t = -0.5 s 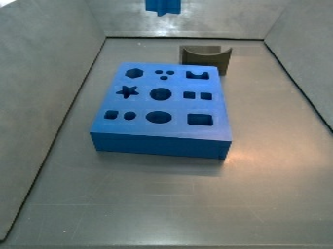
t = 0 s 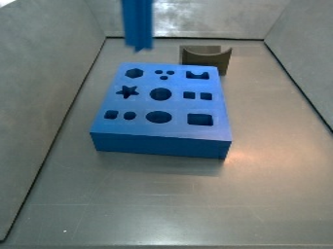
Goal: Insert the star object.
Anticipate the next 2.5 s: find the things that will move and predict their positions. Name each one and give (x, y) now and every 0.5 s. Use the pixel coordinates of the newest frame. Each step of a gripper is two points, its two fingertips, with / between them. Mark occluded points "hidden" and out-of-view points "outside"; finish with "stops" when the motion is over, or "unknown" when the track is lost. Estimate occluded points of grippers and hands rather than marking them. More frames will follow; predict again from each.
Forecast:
blue star peg: (137, 21) (122, 48) (119, 65) (126, 68) (126, 74) (126, 87)
gripper: outside (127, 41)/(104, 42) (127, 58)/(106, 59) (136, 60)/(115, 61) (135, 68)/(114, 70) (135, 82)/(115, 84)

